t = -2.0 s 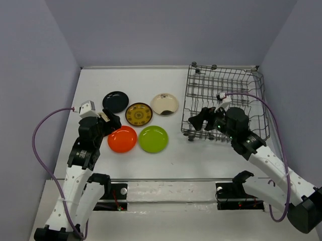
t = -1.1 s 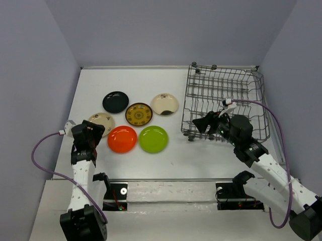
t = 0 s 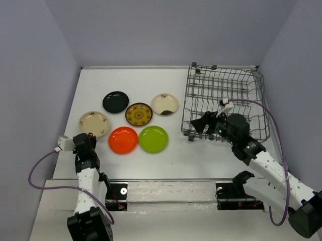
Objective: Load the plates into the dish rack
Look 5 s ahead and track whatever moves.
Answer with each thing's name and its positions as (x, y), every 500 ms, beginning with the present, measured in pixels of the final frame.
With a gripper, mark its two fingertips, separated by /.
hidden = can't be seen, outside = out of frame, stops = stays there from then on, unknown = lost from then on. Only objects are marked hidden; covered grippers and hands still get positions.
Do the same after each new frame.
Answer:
cream floral plate: (94, 124) (124, 113) (149, 121) (176, 104) (233, 84) hidden hidden hidden hidden (252, 103) (252, 103)
robot's left gripper: (88, 136)/(88, 136) (106, 112)/(106, 112) (134, 123)/(134, 123) (133, 124)/(140, 126) (137, 126)/(145, 132) (141, 130)/(149, 139) (142, 131)/(150, 140) (142, 131)/(150, 139) (140, 129)/(149, 135) (124, 121)/(135, 117) (106, 118)/(112, 106)
robot's right gripper: (190, 121)/(201, 119) (177, 126)/(185, 121) (162, 120)/(169, 116) (161, 119)/(161, 119) (241, 86)/(242, 86) (259, 89)/(260, 90) (257, 98)/(258, 98) (252, 101)/(256, 101) (248, 93)/(263, 96) (230, 75)/(245, 82) (196, 111)/(207, 112)

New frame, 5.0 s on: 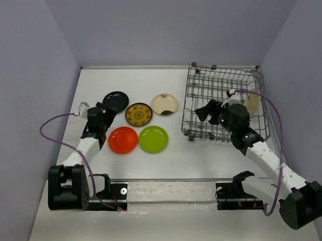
black plate: (116, 102) (116, 102) (114, 102) (119, 89) (143, 108) (156, 118) (205, 95) hidden hidden (240, 102) (240, 102)
robot's left gripper: (108, 119)/(115, 108) (107, 113)/(112, 102) (107, 107)/(107, 107) (99, 90)/(99, 90) (129, 113)/(129, 113) (135, 123)/(142, 122) (129, 120)/(142, 125) (135, 126)/(147, 133) stops
robot's right gripper: (196, 109)/(208, 111) (194, 116)/(204, 115) (193, 119)/(203, 117) (180, 123)/(188, 119) (166, 112)/(173, 108) (155, 120)/(155, 120) (212, 89)/(213, 89) (244, 88)/(245, 89) (248, 92)/(249, 93) (241, 99)/(242, 99) (235, 103)/(244, 104)

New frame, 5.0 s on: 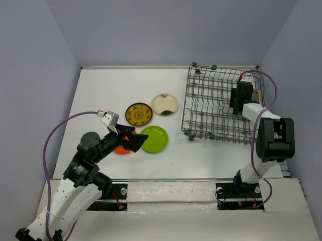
orange plate: (123, 140) (123, 140) (123, 140) (123, 140) (123, 137) (123, 134) (124, 135) (130, 121) (146, 125) (159, 112) (211, 95)
robot's left gripper: (135, 128)/(148, 135) (133, 126)/(146, 131) (120, 128)/(134, 123) (108, 145)/(119, 133) (107, 150)/(116, 140) (110, 143)/(111, 142) (111, 140)/(111, 140) (114, 126)/(114, 126) (130, 121)/(130, 121) (129, 120)/(140, 123) (130, 121)/(143, 126)
robot's right gripper: (235, 103)/(244, 104) (234, 92)/(249, 96) (198, 98)/(210, 99) (179, 114)/(190, 112) (179, 116)/(189, 114) (177, 117)/(187, 115) (176, 119)/(185, 117) (170, 127)/(179, 123) (158, 125)/(165, 121) (154, 124)/(155, 124) (221, 90)/(221, 90)

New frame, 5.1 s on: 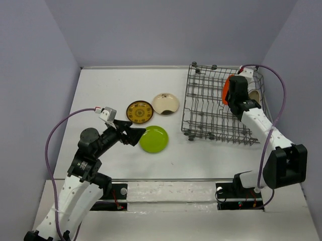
orange plate: (229, 90) (233, 97) (230, 98) (229, 101) stops
yellow patterned plate: (140, 112) (140, 112) (140, 112) (140, 112) (140, 112) (140, 112) (140, 112) (140, 112) (137, 114) (142, 118) (154, 123)
robot's left gripper: (132, 122)/(145, 128) (134, 124)/(146, 130) (133, 124)/(146, 130) (133, 125)/(146, 129) (128, 124)/(142, 124) (121, 129)/(132, 121) (120, 123)/(127, 115) (125, 116)/(128, 113) (127, 111)/(127, 111) (119, 115)/(119, 115) (142, 125)/(142, 125)
robot's right gripper: (234, 94)/(235, 94) (239, 99)/(240, 99) (234, 100)/(234, 100) (228, 100)/(237, 102) (226, 91)/(241, 96) (214, 105)/(225, 109) (210, 106)/(219, 108) (206, 109)/(214, 110) (203, 110)/(211, 111) (182, 121)/(190, 118) (158, 123)/(166, 118)

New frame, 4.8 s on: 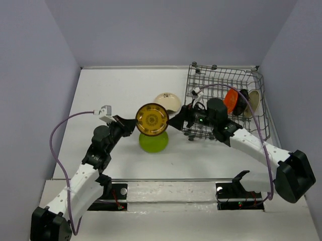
yellow patterned plate: (152, 119) (156, 127) (201, 93) (217, 93) (218, 96) (217, 96) (213, 98) (203, 100) stops
robot's left gripper: (136, 119)/(136, 119) (139, 128)/(140, 128) (125, 120)/(138, 126) (130, 125)/(143, 132) (130, 126)/(143, 133) (131, 125)/(144, 131) (130, 125)/(144, 127) (129, 125)/(143, 125) (129, 124)/(143, 125) (131, 124)/(145, 126) (132, 124)/(145, 127)
robot's right gripper: (166, 122)/(173, 117) (159, 121)/(160, 121) (209, 88)/(210, 88) (231, 85)/(232, 85) (224, 91)/(225, 91) (216, 94)/(225, 94) (214, 87)/(229, 89) (202, 96)/(217, 95) (196, 103)/(206, 100) (193, 110)/(204, 102) (193, 107)/(204, 99)

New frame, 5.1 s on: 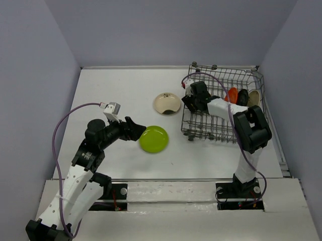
cream floral plate: (253, 103) (253, 104) (252, 108) (252, 108) (252, 108) (252, 108) (252, 108) (252, 106) (251, 99) (249, 94) (248, 94)
yellow patterned plate: (200, 100) (203, 97) (207, 91) (213, 91) (221, 89) (213, 89) (213, 89) (211, 90) (204, 94) (202, 97) (201, 96)
robot's left gripper: (132, 124)/(145, 127) (132, 124)/(145, 127) (132, 124)/(145, 127) (134, 123)/(146, 127) (149, 126)/(161, 128) (158, 112)/(171, 113) (177, 108)/(179, 108) (180, 112)/(181, 112) (188, 127)/(189, 127) (187, 126)/(187, 126) (188, 118)/(194, 119)
robot's right gripper: (194, 106)/(204, 98) (198, 100)/(201, 97) (210, 93)/(210, 93) (220, 91)/(220, 91) (224, 93)/(224, 93) (217, 96)/(217, 96) (209, 101)/(213, 102) (208, 104)/(213, 105) (210, 101)/(216, 103) (215, 99)/(220, 101) (214, 101)/(215, 101)

